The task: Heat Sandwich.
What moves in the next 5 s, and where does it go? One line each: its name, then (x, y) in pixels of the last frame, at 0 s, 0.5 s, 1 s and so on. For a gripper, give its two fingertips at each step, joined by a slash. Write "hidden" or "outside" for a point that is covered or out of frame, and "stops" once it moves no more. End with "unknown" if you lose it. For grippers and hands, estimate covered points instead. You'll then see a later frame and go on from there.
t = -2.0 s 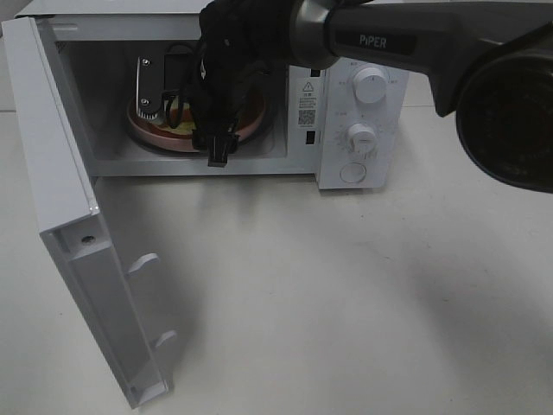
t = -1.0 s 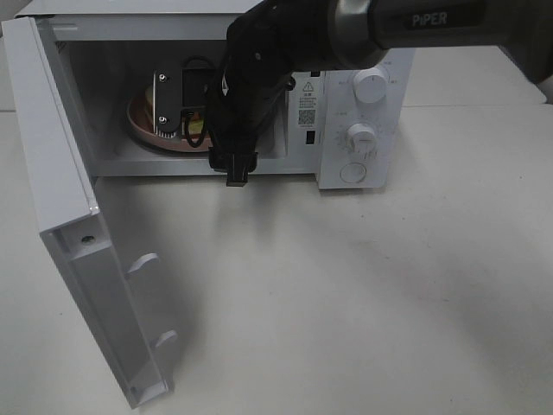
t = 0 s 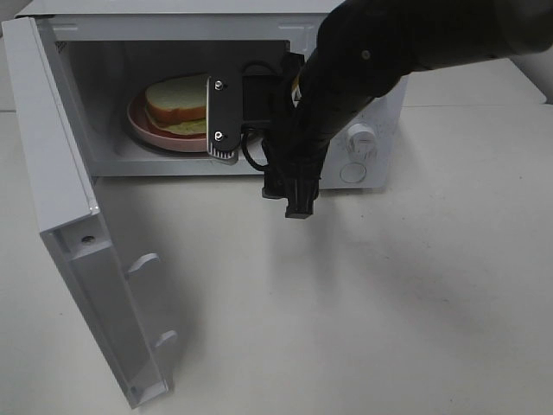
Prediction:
right gripper: (271, 163)/(268, 193) (316, 199)/(310, 231) (374, 223)/(359, 253) (473, 252)/(437, 287) outside outside outside outside outside outside outside

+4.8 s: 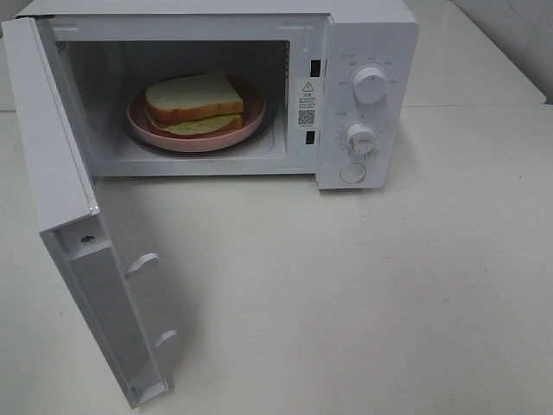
white microwave door: (78, 206) (78, 206) (78, 206) (78, 206) (78, 206) (78, 206) (78, 206) (82, 205) (86, 203) (146, 172) (176, 136)
left gripper: outside outside outside outside outside outside outside outside (36, 147)/(40, 160) (81, 151)/(84, 162) (129, 120)/(132, 131)

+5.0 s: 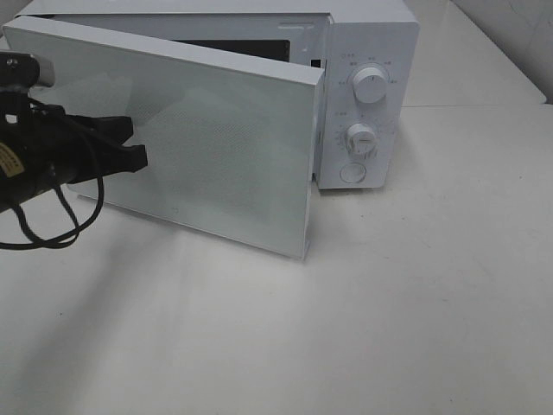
white microwave door: (176, 136) (179, 117) (180, 108) stops
left gripper: (129, 120)/(132, 131) (178, 99)/(182, 108) (225, 91)/(230, 99) (251, 91)/(256, 98) (257, 90)/(262, 97) (249, 89)/(255, 96) (225, 84)/(231, 91) (205, 109)/(217, 115) (176, 161)/(192, 165) outside outside

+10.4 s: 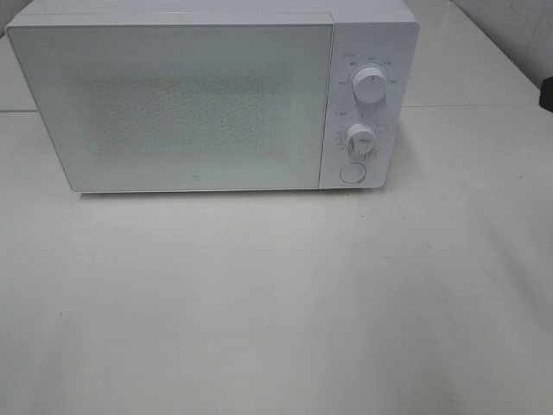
right gripper: (540, 101)/(544, 82) (489, 88)/(493, 72) (442, 116)/(448, 102) (409, 144)/(415, 133) (383, 161)/(390, 155) (361, 173)/(371, 171) (356, 163)/(378, 161) (350, 152)/(385, 152) (344, 137)/(385, 138) (336, 137)/(387, 138) (332, 139)/(387, 140)

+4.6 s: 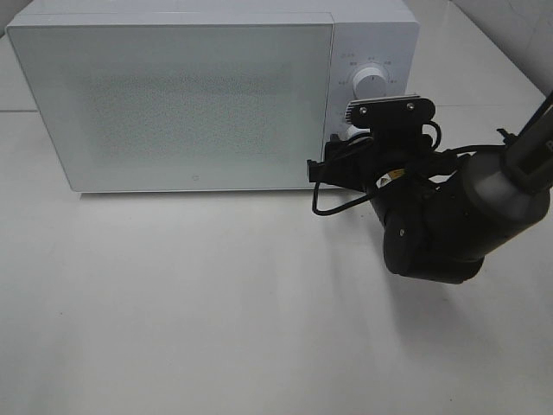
right gripper: (334, 137)/(388, 138) (332, 140)/(386, 140) (341, 138)/(379, 139) (346, 137)/(376, 138) (346, 136)/(376, 139) (348, 133)/(374, 143) (351, 128)/(371, 148) (356, 124)/(366, 153) (361, 123)/(359, 154) (361, 123)/(359, 154) (364, 122)/(360, 159)

